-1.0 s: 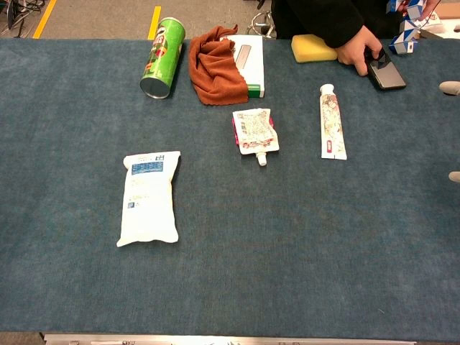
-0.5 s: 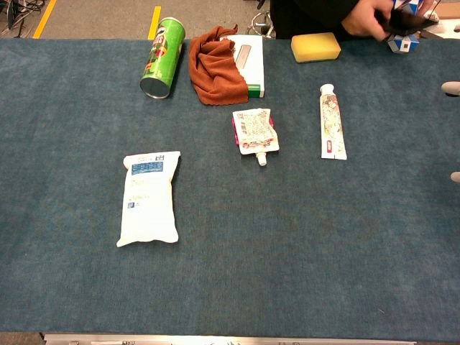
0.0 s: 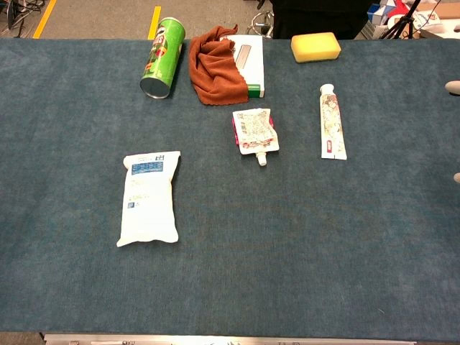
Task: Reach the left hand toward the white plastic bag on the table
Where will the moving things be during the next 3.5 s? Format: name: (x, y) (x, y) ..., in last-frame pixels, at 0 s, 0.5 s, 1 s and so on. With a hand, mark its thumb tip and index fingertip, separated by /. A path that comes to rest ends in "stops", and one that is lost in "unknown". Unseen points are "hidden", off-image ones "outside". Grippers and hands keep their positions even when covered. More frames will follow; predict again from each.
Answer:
blue and white twist puzzle: (382, 11) hidden hidden hidden hidden hidden (293, 1) (275, 1)
left robot hand: outside outside outside outside outside outside (0, 80)/(2, 161) (5, 86)/(20, 170)

